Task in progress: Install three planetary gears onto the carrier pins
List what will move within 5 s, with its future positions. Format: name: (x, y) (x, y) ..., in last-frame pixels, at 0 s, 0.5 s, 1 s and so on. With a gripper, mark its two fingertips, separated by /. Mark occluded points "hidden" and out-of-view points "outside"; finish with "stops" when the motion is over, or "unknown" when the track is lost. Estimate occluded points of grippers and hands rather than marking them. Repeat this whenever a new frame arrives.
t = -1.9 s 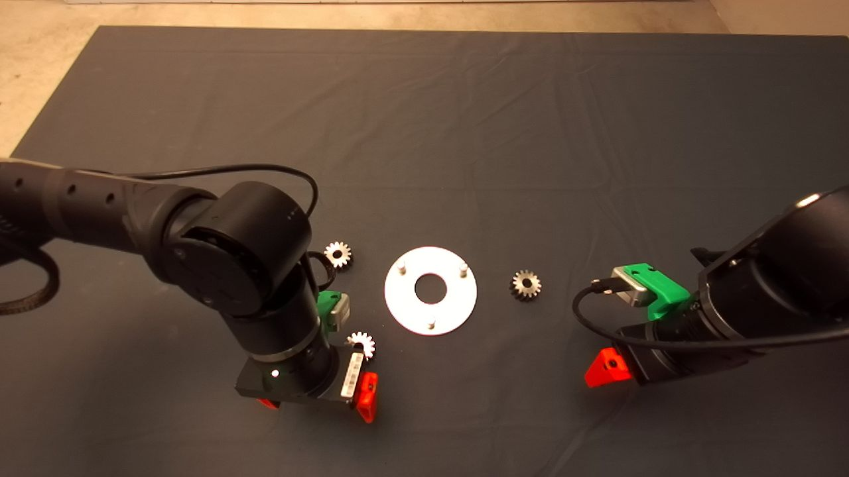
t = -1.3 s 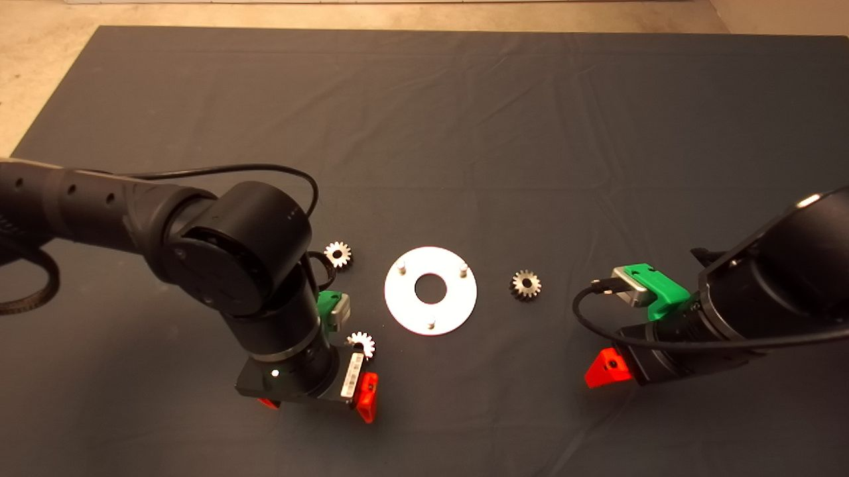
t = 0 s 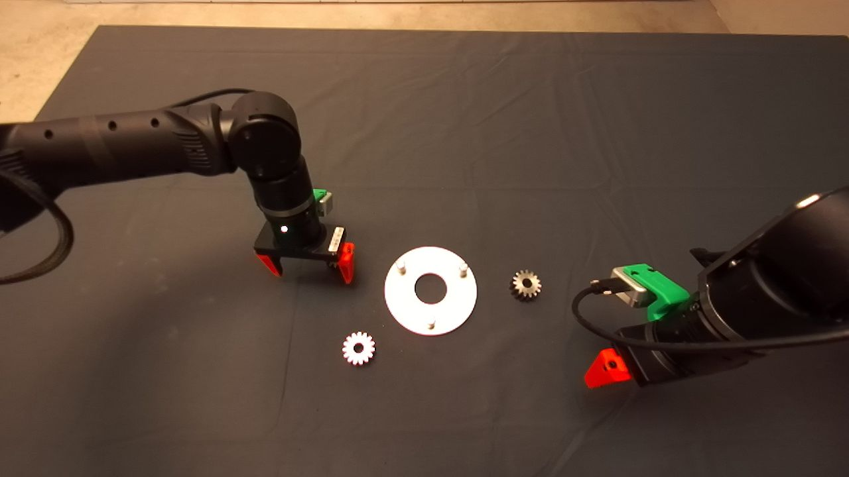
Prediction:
robot's left gripper: (285, 272)/(344, 274) (282, 246)/(340, 246) (311, 243)/(369, 245) (308, 242)/(365, 243) (307, 242)/(365, 243) (310, 256)/(365, 257) (315, 256)/(364, 257) (325, 255)/(367, 255) stops

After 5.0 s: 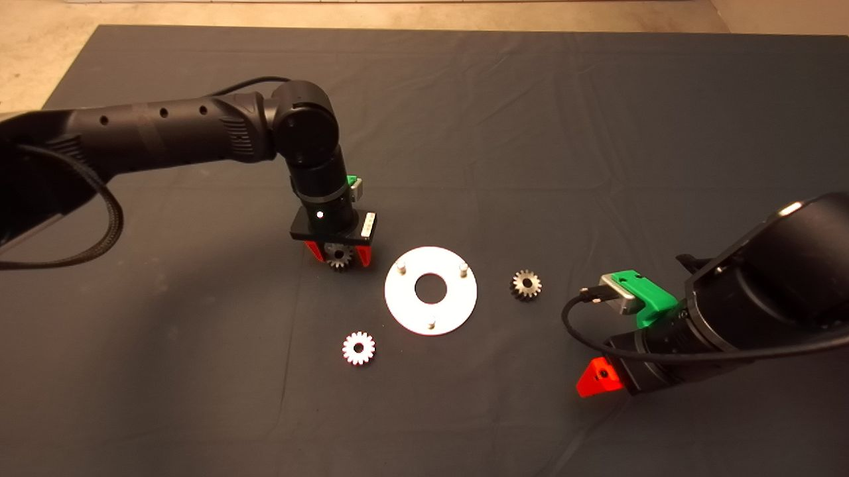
small silver gear: (338, 256) (338, 256) (338, 256) (338, 257) (338, 257) (338, 257) (338, 257) (343, 263) (351, 268) (375, 274) (389, 276)
robot's left gripper: (329, 257)/(363, 258) (327, 255)/(361, 256) (329, 255)/(358, 255) (330, 258)/(355, 259) (329, 257)/(354, 257) (330, 256)/(352, 256) (331, 256)/(351, 256) (330, 258)/(350, 258) (347, 264)/(367, 265) (368, 270)/(388, 272) (369, 269)/(390, 272)

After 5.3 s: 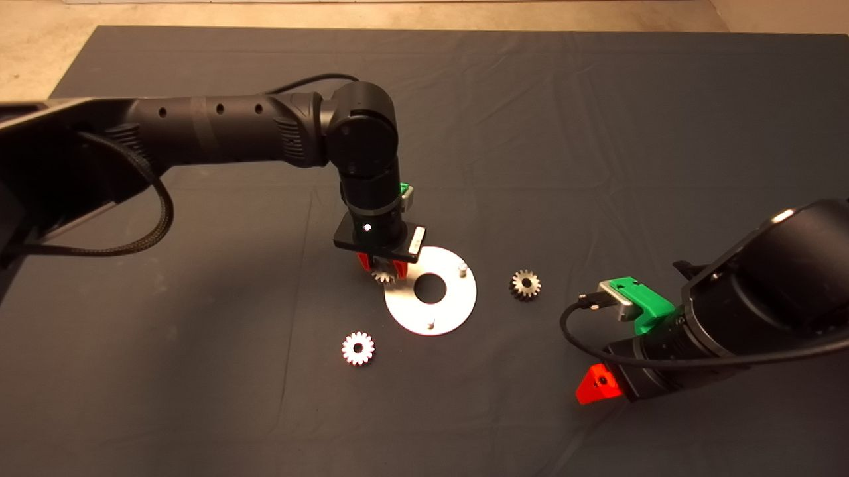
small silver gear: (383, 272) (391, 259) (394, 258) (396, 258) stops
robot's left gripper: (376, 267)/(396, 270) (385, 251)/(405, 255) (387, 253)/(408, 257) (390, 251)/(410, 255) stops

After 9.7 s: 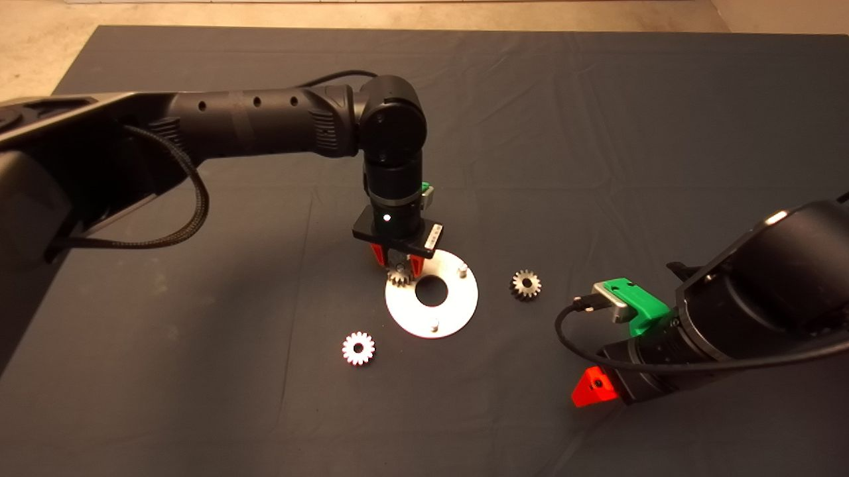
robot's left gripper: (390, 263)/(415, 268) (376, 258)/(406, 264) (307, 290)/(350, 291) (274, 327)/(325, 325) (276, 352)/(325, 350) (295, 379)/(342, 378) (322, 372)/(368, 374) (338, 348)/(382, 349) stops

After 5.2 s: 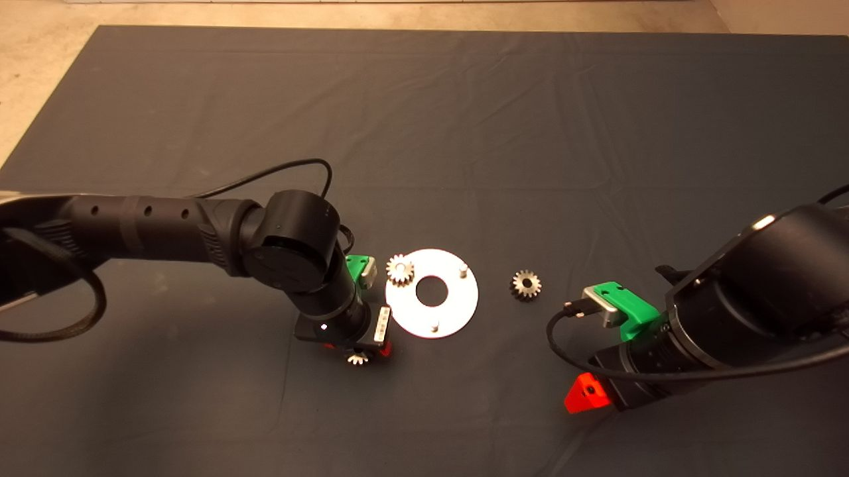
small silver gear: (358, 348) (358, 348) (358, 348) (358, 348) (358, 348) (362, 350) (362, 350) (362, 350) (360, 352) (374, 349) (394, 344)
robot's left gripper: (340, 344)/(383, 346) (341, 346)/(383, 349) (344, 346)/(380, 348) (348, 352)/(379, 354) (350, 353)/(378, 354) (354, 352)/(378, 352) (354, 350)/(378, 349) (355, 350)/(378, 349) (352, 353)/(372, 353) (354, 335)/(375, 336) (397, 343)/(418, 345)

